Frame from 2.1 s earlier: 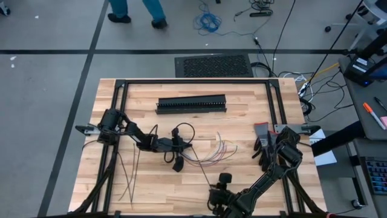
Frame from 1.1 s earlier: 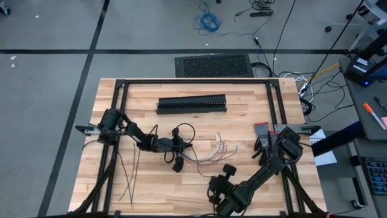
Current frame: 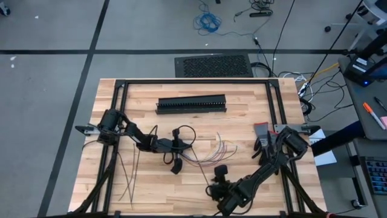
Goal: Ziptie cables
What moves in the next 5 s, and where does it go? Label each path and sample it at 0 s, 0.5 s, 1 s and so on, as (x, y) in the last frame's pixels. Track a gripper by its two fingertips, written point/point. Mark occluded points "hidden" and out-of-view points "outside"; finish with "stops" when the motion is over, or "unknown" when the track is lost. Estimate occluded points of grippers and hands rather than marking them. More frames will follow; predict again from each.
bundle of multicolored cables: (207, 156) (207, 156) (207, 156) (207, 157) (207, 159) (207, 160) (209, 160) (212, 162) (213, 166) (212, 169) (211, 171)
black zip tie: (200, 167) (197, 169) (194, 171) (193, 174) (197, 179) (199, 183) (203, 183) (213, 185) (216, 190) (215, 194) (214, 196)
robot's left gripper: (191, 147)/(191, 147) (192, 146)/(192, 146) (192, 147)/(192, 147) (192, 148)/(192, 148) (193, 157)/(193, 157) (197, 160)/(197, 160) (200, 157)/(200, 157) (207, 159)/(207, 159) (210, 168)/(210, 168) (210, 174)/(210, 174) (209, 177)/(209, 177)
robot's right gripper: (213, 186)/(212, 181) (202, 187)/(201, 182) (194, 179)/(194, 174) (193, 173)/(193, 168) (206, 177)/(206, 171) (205, 183)/(205, 178) (213, 176)/(213, 171) (225, 180)/(225, 176) (233, 201)/(232, 196) outside/(226, 217) (223, 217)/(222, 212)

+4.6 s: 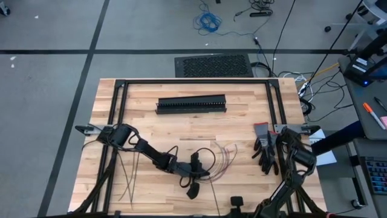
black zip tie: (214, 195) (213, 196) (213, 196) (213, 196) (212, 196) (212, 197) (211, 197) (211, 196) (211, 195) (210, 195) (206, 190)
robot's left gripper: (209, 175)/(209, 175) (209, 177)/(209, 177) (209, 177)/(209, 177) (209, 177)/(209, 177) (209, 177)/(209, 177) (209, 177)/(209, 177) (209, 177)/(209, 177) (209, 176)/(209, 176) (209, 176)/(209, 176) (208, 171)/(208, 171) (203, 165)/(203, 165)
robot's right gripper: outside/(224, 217) (223, 216)/(222, 212) (224, 217)/(224, 212) outside/(217, 215) outside outside/(208, 216) outside outside outside (205, 213)/(205, 213) (203, 188)/(203, 188)

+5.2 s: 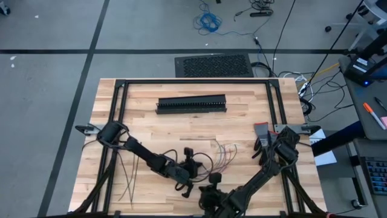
black zip tie: (205, 188) (201, 185) (201, 189) (202, 193) (203, 193) (204, 195) stops
robot's left gripper: (202, 163)/(202, 163) (200, 161)/(200, 161) (198, 168)/(198, 168) (196, 171)/(196, 171) (197, 168)/(197, 168) (200, 170)/(200, 170) (201, 173)/(201, 173) stops
robot's right gripper: (200, 187)/(200, 187) (197, 187)/(197, 187) (193, 187)/(193, 187) (193, 189)/(193, 189) (192, 192)/(192, 187) (211, 198)/(212, 189) (218, 216)/(218, 208) (212, 216)/(213, 209) (209, 214)/(209, 207) (205, 205)/(205, 200) (204, 204)/(205, 202)

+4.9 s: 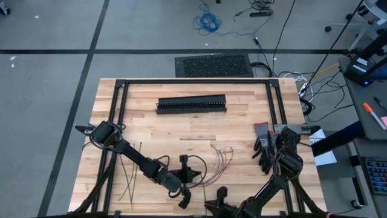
black zip tie: (204, 197) (203, 197) (202, 196) (200, 196) (198, 194) (197, 193) stops
robot's left gripper: (201, 173)/(201, 173) (200, 172)/(200, 172) (200, 171)/(200, 171) (198, 172)/(198, 172) (194, 176)/(194, 176) (193, 173)/(193, 173) stops
robot's right gripper: (205, 205)/(205, 202) (202, 202)/(202, 202) (200, 200)/(200, 200) (197, 197)/(197, 197) (194, 193)/(194, 193) (193, 190)/(193, 190) (192, 188)/(192, 188) (191, 186)/(191, 186) (191, 186)/(191, 186) (190, 184)/(190, 184) (189, 181)/(189, 181)

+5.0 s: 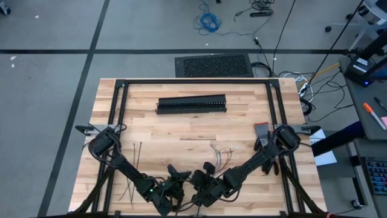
bundle of multicolored cables: (204, 172) (204, 171) (204, 169) (204, 167) (204, 166) (204, 165) (204, 164) (204, 163) stops
black zip tie: (194, 191) (193, 190) (192, 189) (191, 187) (191, 186) (190, 184) (189, 182) (188, 180) stops
robot's left gripper: (191, 173)/(191, 173) (191, 175)/(191, 175) (191, 174)/(191, 174) (191, 174)/(191, 174) (191, 174)/(191, 174) (188, 168)/(188, 168) stops
robot's right gripper: (189, 181)/(189, 181) (189, 179)/(189, 179) (190, 178)/(190, 178) (188, 175)/(188, 175) (187, 179)/(187, 179) (188, 178)/(188, 178) (187, 176)/(187, 176) (186, 174)/(186, 174) (185, 172)/(185, 172) (185, 176)/(186, 174) (186, 180)/(188, 174)

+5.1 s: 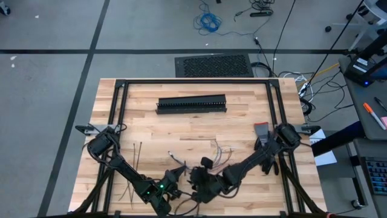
robot's right gripper: (187, 179)/(189, 173) (189, 176)/(192, 170) (199, 188)/(200, 183) (199, 189)/(200, 183) (195, 190)/(195, 184) (191, 192)/(191, 187) (190, 188)/(190, 187) (188, 189)/(188, 189) (187, 181)/(187, 181) (186, 179)/(186, 179) (186, 176)/(186, 176)

